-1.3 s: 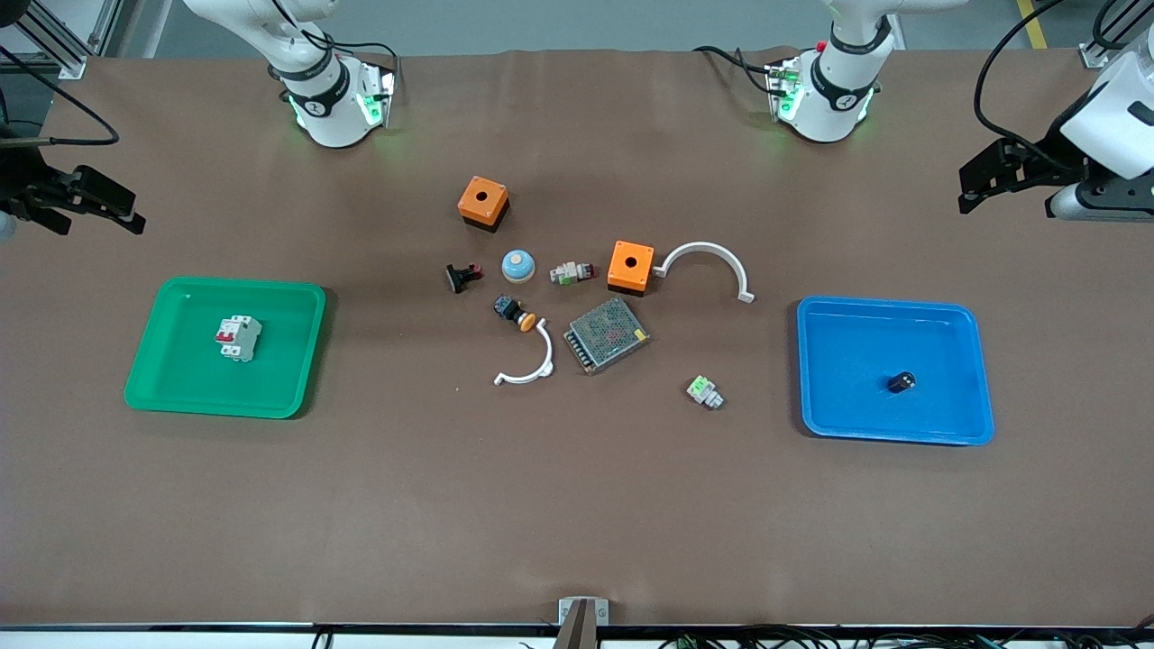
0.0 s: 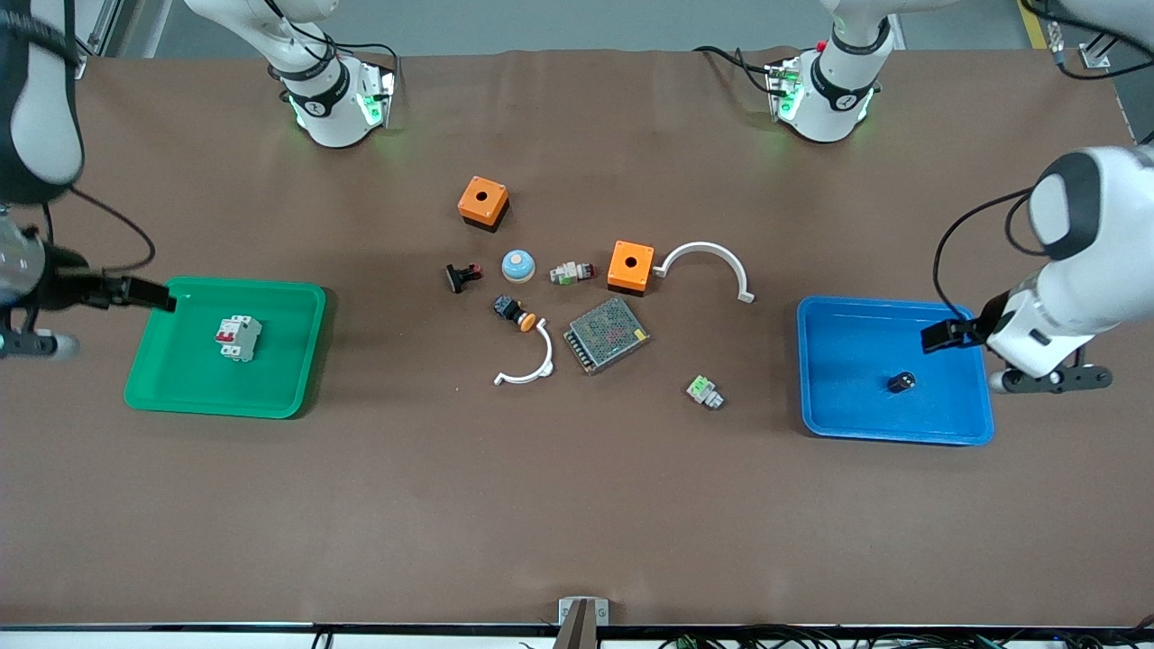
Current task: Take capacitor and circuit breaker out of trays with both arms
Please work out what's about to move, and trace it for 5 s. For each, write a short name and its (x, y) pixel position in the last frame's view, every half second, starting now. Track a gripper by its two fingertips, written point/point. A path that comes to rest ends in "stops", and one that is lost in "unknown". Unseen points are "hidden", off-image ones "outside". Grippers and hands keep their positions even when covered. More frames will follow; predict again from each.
white circuit breaker with red switch: (238, 337) (238, 337) (238, 337) (238, 337) (299, 343) (378, 348) (447, 353) (461, 356) (471, 357) stops
small black capacitor: (900, 382) (900, 382) (900, 382) (900, 382) (896, 378) (861, 362) (780, 336) (734, 326) hidden (709, 324) (709, 324)
robot's left gripper: (927, 348)/(985, 345) (895, 376)/(945, 372) (886, 384)/(927, 382) (884, 384)/(912, 383) (890, 388)/(908, 387) (855, 363)/(873, 363) (776, 339)/(794, 337) (716, 326)/(732, 322) (698, 327)/(714, 322) (693, 341)/(729, 329) (774, 372)/(826, 358)
robot's right gripper: (110, 302)/(171, 305) (142, 336)/(194, 342) (204, 334)/(248, 339) (234, 340)/(259, 342) (250, 344)/(269, 346) (398, 343)/(418, 347) (444, 349)/(463, 352) (457, 354)/(476, 357) (464, 359)/(487, 363) (420, 370)/(469, 378) (258, 386)/(314, 387)

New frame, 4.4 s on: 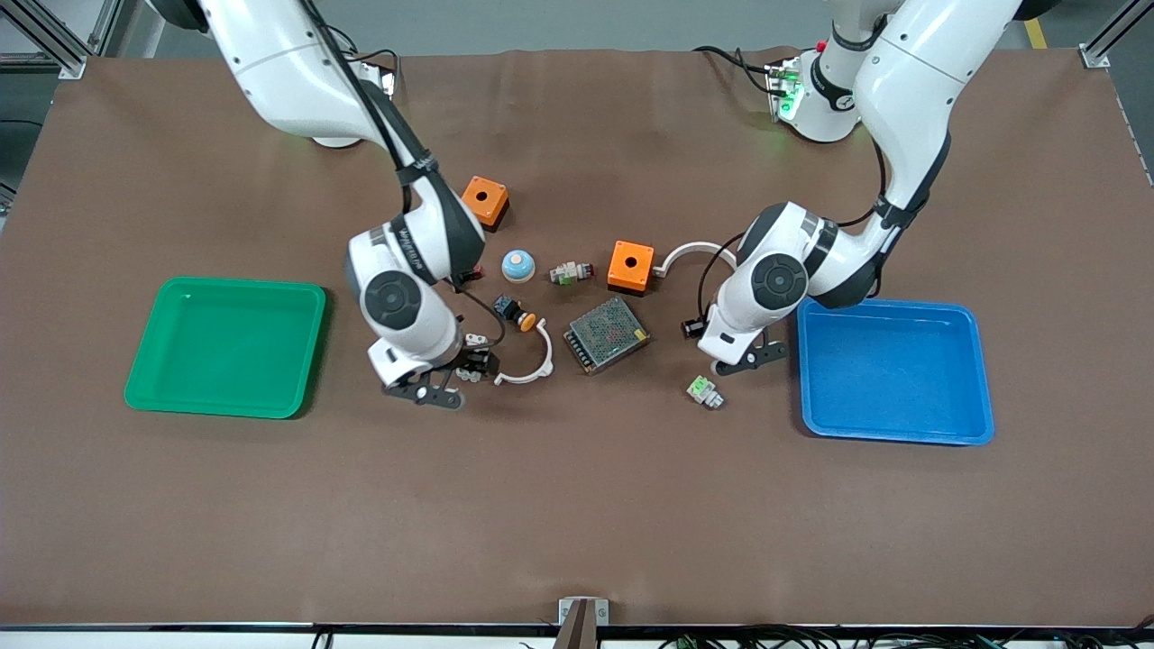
robot's left gripper: (693, 334)/(722, 324) (748, 367)/(799, 352) (862, 385)/(920, 373) (967, 319)/(1041, 319) (969, 234)/(1049, 235) (977, 206)/(1057, 206) (972, 205)/(1051, 206) (972, 206)/(1051, 206) (978, 205)/(1057, 204) (978, 205)/(1057, 204) (986, 203)/(1067, 202)
robot's right gripper: (438, 362)/(484, 371) (297, 391)/(351, 394) (147, 365)/(207, 367) (92, 356)/(157, 359) (98, 317)/(162, 320) (100, 273)/(164, 274) (88, 239)/(154, 240) (86, 235)/(152, 236) stops

